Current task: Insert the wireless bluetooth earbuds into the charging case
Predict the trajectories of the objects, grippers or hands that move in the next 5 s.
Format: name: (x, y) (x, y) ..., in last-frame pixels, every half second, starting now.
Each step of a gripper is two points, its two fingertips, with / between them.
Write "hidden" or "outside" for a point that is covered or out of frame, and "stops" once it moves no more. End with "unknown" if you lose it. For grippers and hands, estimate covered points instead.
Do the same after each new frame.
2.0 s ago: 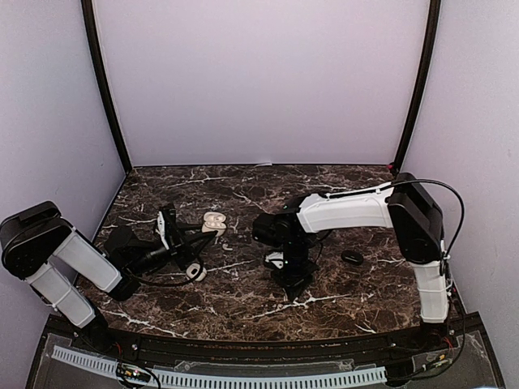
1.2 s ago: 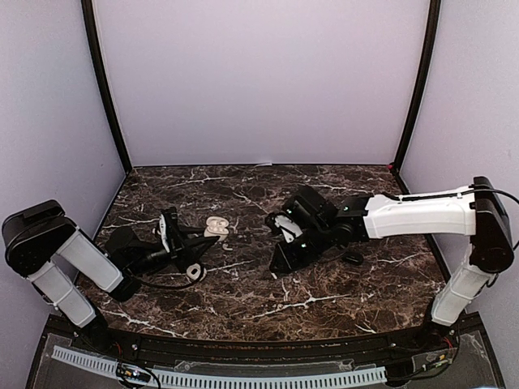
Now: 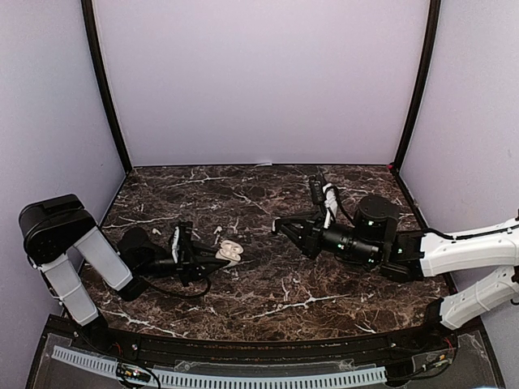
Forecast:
open white charging case: (230, 253) (235, 266) (236, 274) (237, 275) (238, 270) (247, 260) (257, 251) (263, 245) (265, 240) (267, 235) (270, 232)
white earbud: (274, 225) (276, 235) (275, 243) (273, 249) (273, 250) (276, 251) (280, 251) (282, 250) (279, 243) (276, 236) (276, 228)
robot's left gripper: (225, 255)/(225, 262) (231, 268)/(229, 276) (233, 275)/(229, 283) (233, 276)/(230, 284) (235, 268)/(232, 276) (246, 253)/(244, 264) (254, 247)/(252, 258) (259, 245)/(257, 256) (261, 247)/(259, 258) (265, 235)/(266, 246) (267, 234)/(269, 245)
robot's right gripper: (277, 222)/(280, 220) (280, 234)/(282, 230) (277, 246)/(278, 241) (275, 252)/(275, 246) (274, 254)/(275, 248) (280, 253)/(280, 247) (286, 255)/(286, 248) (284, 257)/(284, 250) (280, 259)/(280, 252) (271, 242)/(273, 236) (278, 227)/(281, 222)

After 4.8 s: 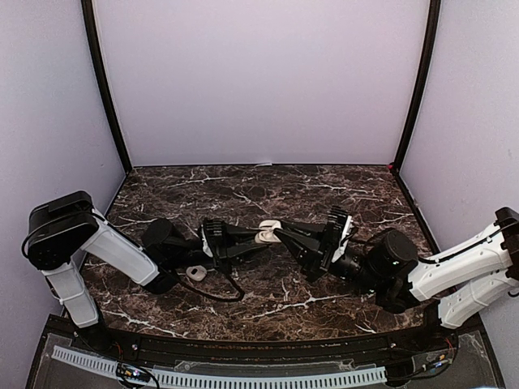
white earbud: (274, 233) (278, 223) (278, 218) (273, 221) (274, 223) (277, 225) stops

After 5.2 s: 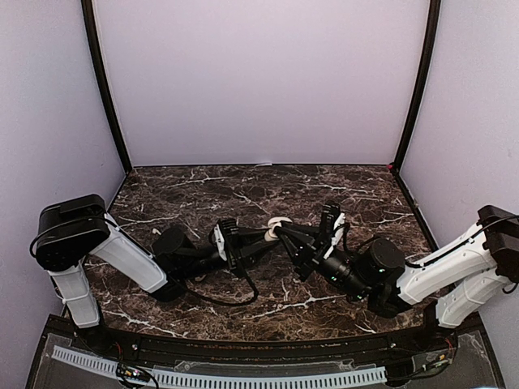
open white charging case: (277, 229) (278, 228) (279, 229) (279, 229) (279, 229) (279, 229) (279, 229) (279, 229) (279, 227) (261, 233) (205, 222)
white earbud: (277, 227) (278, 227) (278, 228) (278, 228) (277, 229) (276, 231) (276, 232) (275, 232) (274, 231) (256, 234) (200, 222)
robot's left gripper: (273, 232)/(277, 242) (274, 231)/(277, 241) (274, 231)/(278, 241) (274, 232)/(278, 241) (275, 233)/(278, 242) (275, 233)/(278, 242) (275, 233)/(278, 242) (275, 233)/(278, 242) (274, 230)/(277, 239) (255, 235)/(258, 242) (200, 226)/(204, 231)
robot's right gripper: (276, 229)/(279, 226) (278, 229)/(281, 226) (280, 229)/(283, 226) (279, 226)/(282, 223) (280, 227)/(283, 225) (279, 232)/(283, 229) (277, 232)/(282, 228) (276, 235)/(286, 226) (296, 238)/(310, 226) (303, 234)/(317, 225) (287, 243)/(301, 238)

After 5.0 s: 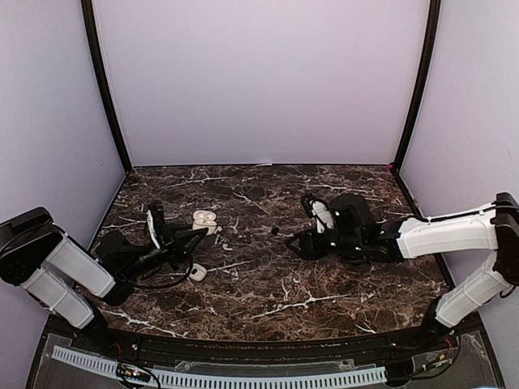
open white charging case: (204, 222) (174, 213) (169, 210) (165, 208) (170, 213) (181, 224) (194, 240) (206, 257) (206, 262) (211, 280) (210, 285)
white earbud: (200, 222) (169, 212) (164, 210) (160, 208) (165, 213) (176, 225) (189, 240) (201, 257) (201, 262) (205, 281) (204, 287)
white earbud: (227, 247) (227, 247) hidden hidden hidden hidden (277, 251) (288, 259) (288, 256) (278, 267) (272, 276)
robot's left gripper: (200, 226)/(204, 231) (170, 217)/(174, 220) (162, 212)/(166, 216) (162, 213)/(166, 217) (162, 212)/(166, 216) (176, 228)/(180, 233) (192, 244)/(194, 250) (202, 260)/(202, 267) (203, 264)/(203, 272) (207, 281)/(205, 290) (207, 286)/(205, 296)
robot's right gripper: (287, 243)/(301, 238) (250, 249)/(265, 243) (223, 249)/(237, 241) (222, 249)/(233, 242) (225, 250)/(229, 248) (244, 233)/(247, 233) (277, 247)/(280, 249) (288, 255)/(291, 257) (286, 244)/(288, 244) (281, 269)/(279, 267) (277, 283)/(275, 280)

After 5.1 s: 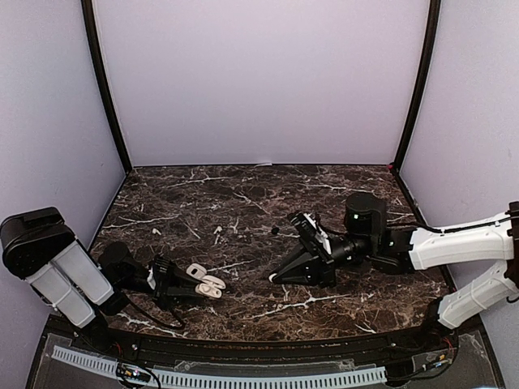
white earbud: (272, 277) hidden hidden (283, 296) (283, 295) (282, 295) (280, 295) (277, 293) stops
robot's right gripper: (274, 281)/(272, 277) (276, 287)/(277, 284) (279, 296)/(280, 293) (277, 298)/(283, 284) (290, 291)/(301, 277) (290, 304)/(303, 291) (286, 296)/(296, 286) (282, 287)/(291, 278) (284, 284)/(294, 275) (299, 292)/(307, 285) (281, 301)/(289, 294)

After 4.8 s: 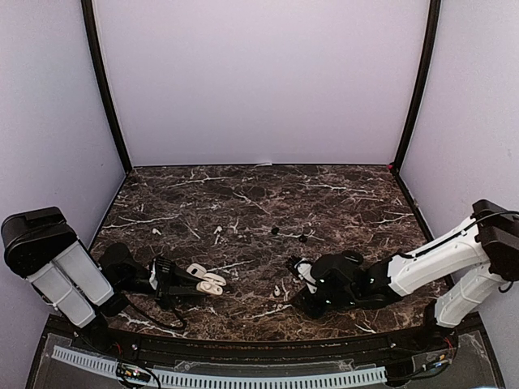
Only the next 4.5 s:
open white charging case: (211, 284) (211, 284) (211, 284) (212, 286) (212, 290) (214, 290) (213, 293) (211, 298) (209, 303) (208, 308)
white earbud: (206, 285) (206, 285) (206, 285) (206, 288) (207, 291) (208, 291) (207, 294) (206, 299) (204, 305) (202, 310)
white earbud: (277, 292) (276, 290) (275, 288) (273, 287) (256, 290) (241, 303) (234, 311) stops
robot's left gripper: (207, 284)/(206, 294) (207, 284)/(206, 294) (207, 284)/(206, 294) (208, 287)/(206, 296) (209, 291)/(207, 300) (210, 289)/(208, 299) (211, 289)/(209, 298) (208, 277)/(208, 287) (208, 290)/(207, 300) (204, 306)/(201, 315)
robot's right gripper: (291, 301)/(299, 294) (275, 297)/(281, 292) (274, 293)/(278, 289) (275, 291)/(278, 288) (261, 294)/(262, 292) (245, 302)/(246, 299) (244, 301)/(244, 300) (246, 309)/(251, 302) (249, 319)/(252, 312) (257, 300)/(262, 291)

